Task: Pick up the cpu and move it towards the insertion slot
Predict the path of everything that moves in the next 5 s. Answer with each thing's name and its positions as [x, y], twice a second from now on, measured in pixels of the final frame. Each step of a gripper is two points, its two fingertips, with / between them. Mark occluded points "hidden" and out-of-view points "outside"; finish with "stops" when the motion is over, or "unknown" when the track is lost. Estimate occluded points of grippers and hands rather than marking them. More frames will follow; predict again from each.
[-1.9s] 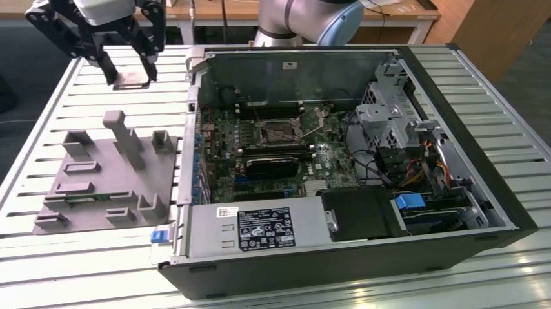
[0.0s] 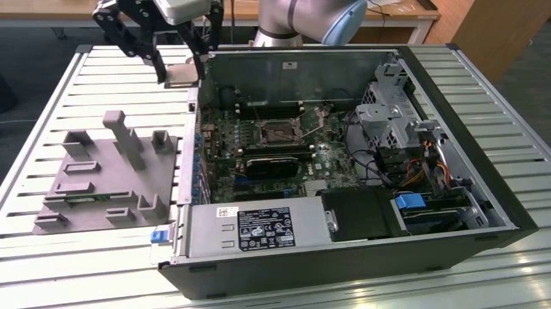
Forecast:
square silver CPU: [182, 76] [195, 76] [207, 76] [221, 75] [236, 75] [251, 74] [266, 74] [280, 74] [289, 73] [294, 70] [295, 68]
gripper: [203, 85]/[170, 87] [215, 84]/[183, 87] [227, 84]/[195, 86] [240, 83]/[209, 86] [254, 83]/[223, 85] [268, 82]/[238, 85] [283, 82]/[253, 84] [296, 81]/[266, 84] [304, 80]/[275, 82] [307, 78]/[278, 81] [308, 76]/[279, 78]

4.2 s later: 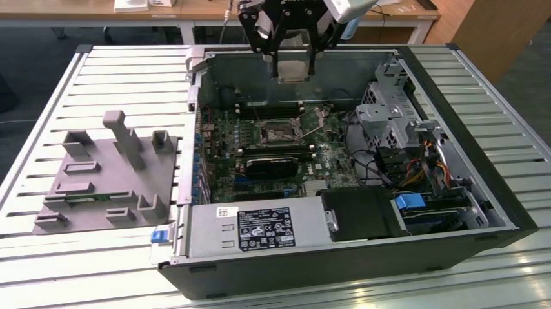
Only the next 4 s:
square silver CPU: [293, 72] [295, 69] [295, 67] [295, 63] [295, 61] stops
gripper: [306, 79]/[277, 82] [308, 78]/[279, 80] [308, 75]/[279, 77] [307, 71]/[280, 74] [307, 69]/[280, 71] [306, 67]/[279, 69] stops

